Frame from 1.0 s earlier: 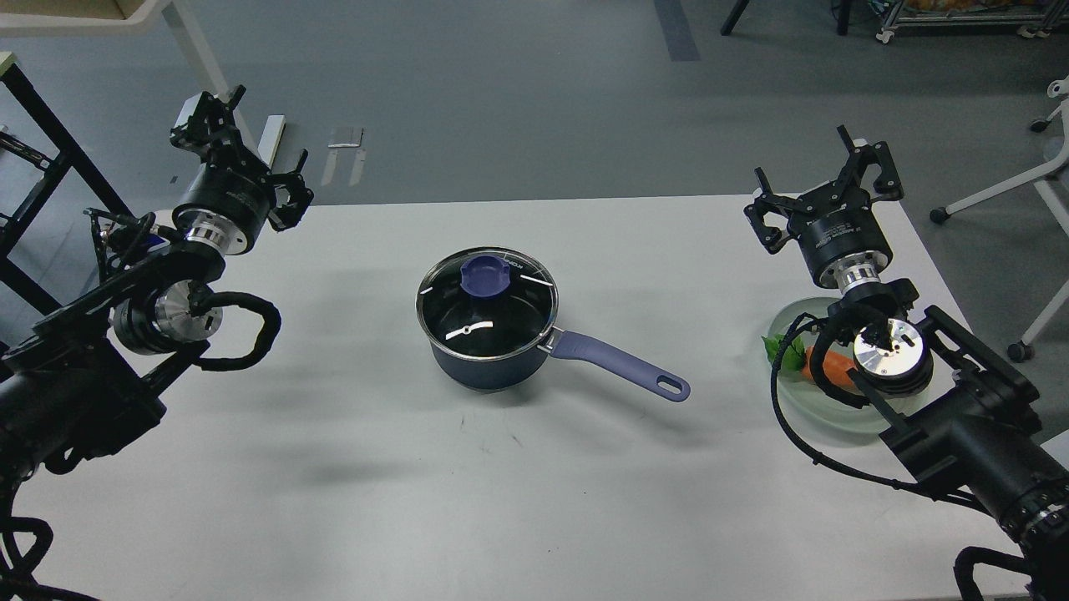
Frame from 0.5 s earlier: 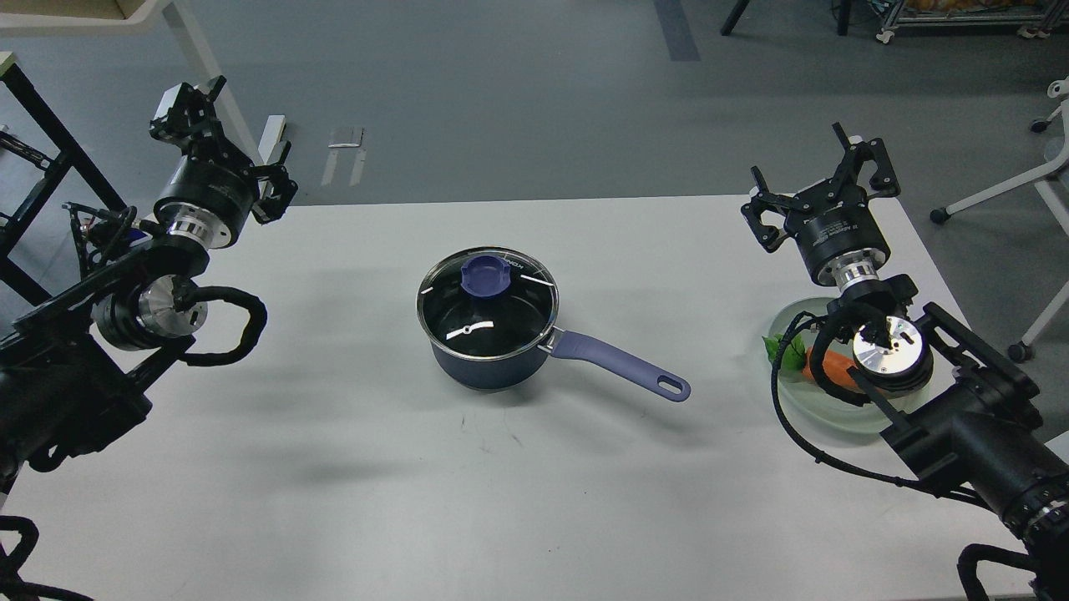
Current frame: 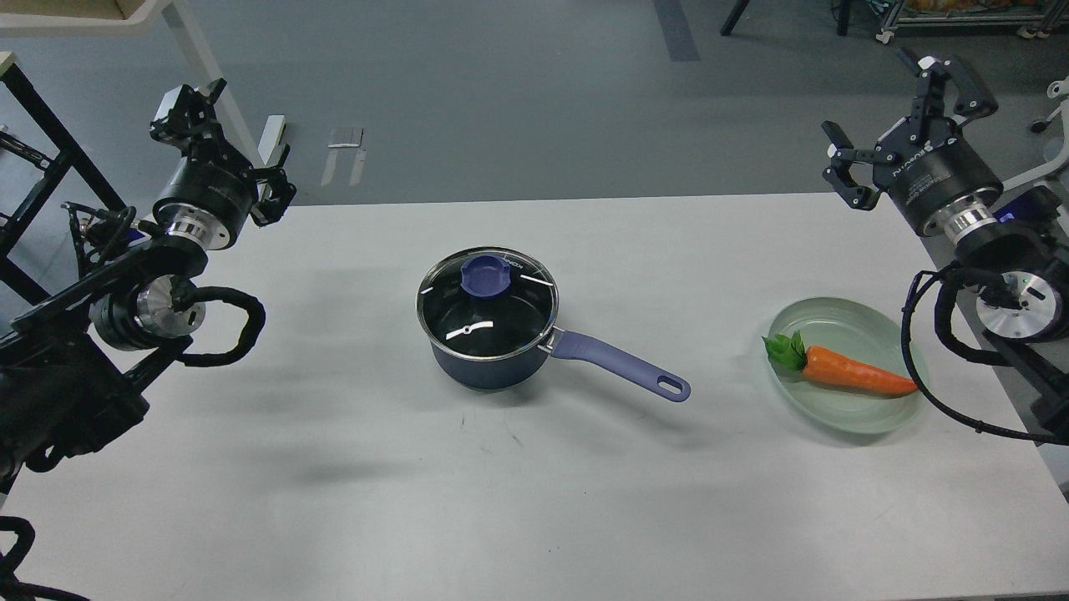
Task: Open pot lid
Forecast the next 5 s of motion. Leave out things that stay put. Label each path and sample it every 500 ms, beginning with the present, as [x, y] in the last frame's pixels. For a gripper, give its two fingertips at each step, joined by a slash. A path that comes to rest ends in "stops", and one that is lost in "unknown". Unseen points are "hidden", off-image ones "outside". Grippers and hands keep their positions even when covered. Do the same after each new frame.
robot's left gripper: [218, 82]/[278, 140] [230, 89]/[284, 153] [239, 90]/[292, 155] [217, 81]/[273, 145] [212, 77]/[267, 142] [232, 66]/[281, 135] [396, 49]/[390, 108] [531, 219]/[483, 191] [511, 285]/[468, 240] [510, 289]/[467, 246] [511, 307]/[474, 265]
robot's right gripper: [905, 48]/[834, 116] [786, 33]/[787, 99] [637, 246]/[684, 234] [617, 381]/[650, 338] [604, 386]/[621, 357] [611, 384]/[621, 368] [620, 373]/[628, 359] stops

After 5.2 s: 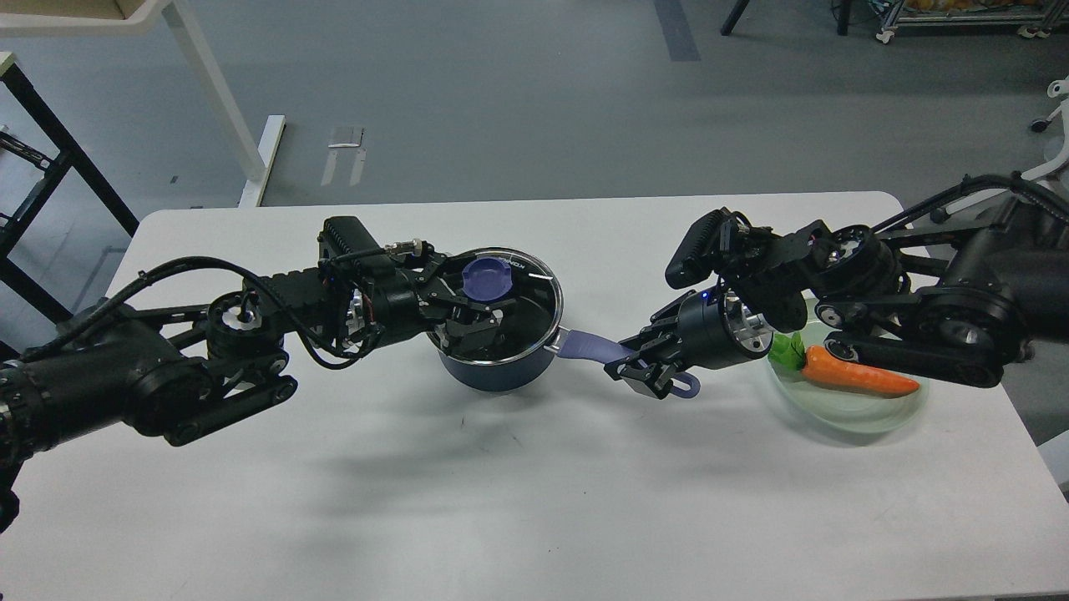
glass lid with blue knob: [493, 305] [435, 305] [357, 305] [285, 317] [255, 361] stops
robot's left gripper: [513, 301]/[478, 261] [510, 284]/[492, 264] [441, 242]/[422, 224] [299, 297]/[278, 281] [278, 334]/[253, 316] [287, 342]/[245, 310] [273, 260]/[218, 243] [194, 113]/[177, 163] [204, 58]/[227, 125] [224, 57]/[276, 120] unknown
robot's right gripper: [617, 369]/[625, 356] [611, 371]/[619, 358] [614, 374]/[622, 360] [613, 373]/[621, 360] [616, 375]/[625, 361] [614, 382]/[632, 354] [595, 341]/[634, 300] [675, 62]/[704, 102] outside/[814, 64] [909, 45]/[834, 103] unknown

